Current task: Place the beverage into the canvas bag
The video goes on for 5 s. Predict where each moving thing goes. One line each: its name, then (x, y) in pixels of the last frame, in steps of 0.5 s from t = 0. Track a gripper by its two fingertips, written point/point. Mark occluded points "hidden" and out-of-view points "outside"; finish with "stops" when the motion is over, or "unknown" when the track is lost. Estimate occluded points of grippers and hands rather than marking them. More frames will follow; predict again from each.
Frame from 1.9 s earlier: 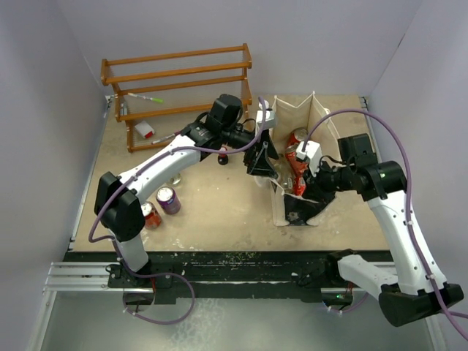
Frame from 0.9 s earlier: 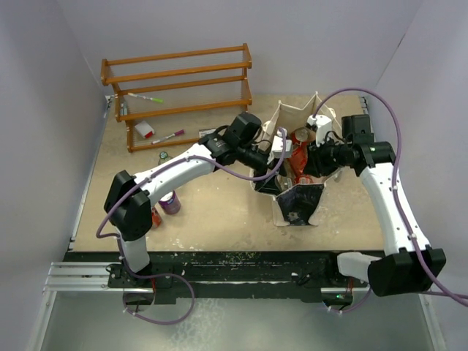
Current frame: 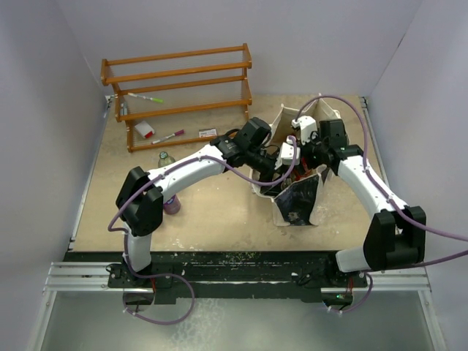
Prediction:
red cola can 1: hidden hidden hidden hidden (295, 143) (292, 141) (287, 142) (281, 143) (281, 143) (282, 141) (281, 137)
red cola can 2: (301, 164) hidden hidden (300, 158) (298, 153) (296, 146) stops
clear glass bottle: (287, 178) (285, 176) (284, 174) (283, 172) (282, 170) (282, 169) (282, 169) (283, 169) (283, 169) (284, 168) (284, 165)
left gripper: (276, 195)/(282, 184) (277, 189)/(282, 178) (278, 184)/(282, 172) (277, 177)/(281, 164) (278, 166)/(279, 156) (277, 152)/(276, 142) (276, 127)/(271, 116) (267, 122)/(264, 115) (265, 124)/(262, 119) stops
right gripper: (299, 168)/(296, 155) (291, 166)/(288, 154) (289, 164)/(285, 152) (295, 164)/(286, 156) (299, 158)/(288, 153) (299, 150)/(287, 145) (294, 148)/(282, 141) (287, 149)/(276, 141) stops

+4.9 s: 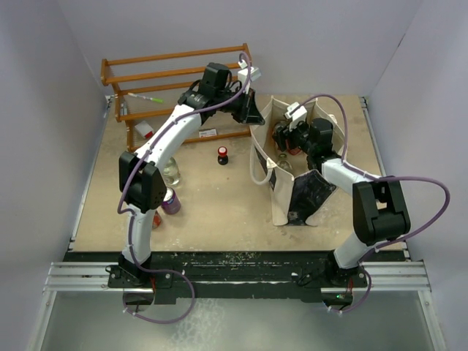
red cola can 1: (281, 136) (284, 146) (282, 145) stops
red cola can 2: (294, 143) hidden hidden (300, 161) stops
left gripper: (264, 124)/(263, 120) (261, 122)/(260, 118) (260, 123)/(260, 119) (260, 124)/(259, 120) (260, 124)/(260, 121) (263, 123)/(261, 118) (266, 121)/(263, 115) (268, 117)/(264, 109) (270, 128)/(267, 119) (270, 164)/(271, 155) (272, 196)/(277, 187)
right gripper: (285, 148)/(275, 139) (288, 160)/(278, 150) (287, 158)/(276, 147) (286, 156)/(275, 145) (288, 154)/(276, 142) (295, 149)/(285, 133) (300, 163)/(291, 148) (301, 188)/(295, 176) (302, 198)/(297, 189) (302, 194)/(297, 184) (302, 191)/(297, 181)

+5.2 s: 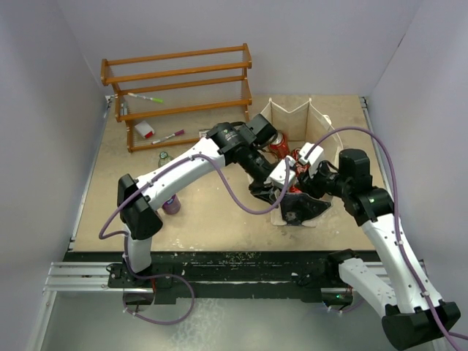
canvas bag: (300, 162) (302, 164) (299, 166) (297, 168) (295, 171) (294, 174) (295, 173) (296, 173) (294, 173) (292, 173) (290, 172)
red cola can 1: (279, 145) (279, 145) (278, 146) (277, 147) hidden hidden hidden (278, 155) (278, 153) stops
red cola can 3: (298, 186) (300, 188) (301, 190) (301, 190) (303, 190) (305, 189) (307, 189) (309, 189) hidden hidden hidden
left gripper: (274, 204)/(279, 195) (288, 220)/(293, 212) (293, 223)/(298, 216) (291, 222)/(295, 216) (293, 222)/(297, 216) (295, 219)/(299, 213) (291, 208)/(296, 203) (289, 199)/(293, 194) (287, 195)/(292, 190) (286, 190)/(291, 185) (286, 187)/(291, 182)
right gripper: (302, 192)/(297, 181) (306, 191)/(301, 179) (312, 183)/(307, 169) (312, 182)/(308, 165) (308, 180)/(302, 163) (304, 177)/(296, 160) (301, 174)/(293, 158) (299, 171)/(291, 155) (298, 167)/(290, 152) (298, 163)/(289, 148) (299, 157)/(291, 142)

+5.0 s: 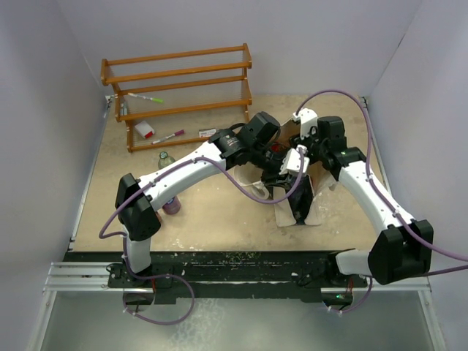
red cola can 3: hidden (308, 184) (308, 184) hidden hidden hidden hidden hidden (301, 190) stops
clear glass bottle: hidden hidden hidden hidden hidden (286, 170) (285, 172) (285, 175) (284, 179) stops
left gripper: (286, 187)/(291, 182) (285, 187)/(290, 181) (285, 187)/(290, 181) (284, 186)/(289, 180) (276, 172)/(282, 166) (267, 154)/(274, 147) (263, 146)/(270, 140) (263, 144)/(269, 139) (264, 142)/(269, 138) (268, 143)/(272, 139) (271, 143)/(274, 140)
right gripper: (299, 158)/(290, 143) (301, 151)/(294, 135) (297, 146)/(290, 131) (295, 147)/(288, 131) (297, 153)/(290, 138) (301, 162)/(293, 146) (302, 172)/(294, 158) (303, 183)/(293, 171) (303, 197)/(293, 186) (301, 197)/(290, 185) (298, 196)/(286, 183)

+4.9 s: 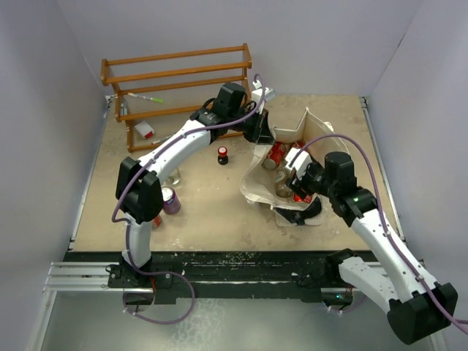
clear glass bottle: (284, 181) (284, 182) (284, 183) (288, 181) (292, 178) (293, 176) stops
left gripper: (271, 144)/(274, 140) (271, 141)/(274, 138) (271, 138)/(274, 135) (271, 139)/(273, 136) (271, 139)/(274, 136) (272, 139)/(275, 136) (273, 140)/(275, 137) (273, 139)/(276, 136) (273, 136)/(276, 133) (271, 133)/(274, 131) (270, 131)/(273, 129)
right gripper: (300, 197)/(287, 184) (291, 193)/(278, 179) (283, 189)/(269, 174) (288, 188)/(276, 173) (293, 186)/(283, 171) (301, 180)/(291, 165) (304, 178)/(295, 163) (300, 177)/(290, 163) (292, 176)/(281, 165) (290, 174)/(278, 165) (290, 172)/(278, 166)

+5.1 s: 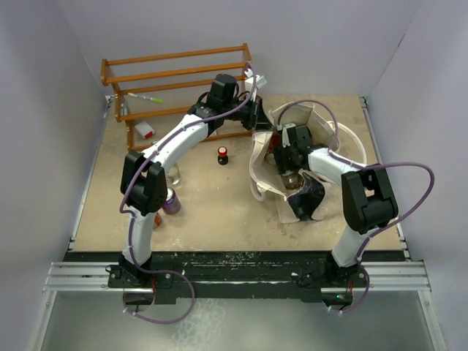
left gripper: (270, 131)/(273, 128) (271, 131)/(273, 129) (271, 131)/(273, 128) (271, 131)/(273, 128) (271, 131)/(273, 128) (271, 132)/(274, 129) (271, 133)/(274, 130) (272, 135)/(275, 132) (273, 137)/(276, 134) (275, 139)/(278, 136) (276, 145)/(280, 142)
right gripper: (290, 172)/(279, 167) (295, 167)/(283, 165) (298, 170)/(287, 170) (300, 181)/(289, 180) (296, 186)/(284, 179) (294, 187)/(282, 177) (295, 184)/(282, 173) (296, 181)/(283, 169) (297, 178)/(284, 165) (297, 186)/(283, 173) (300, 200)/(288, 190)

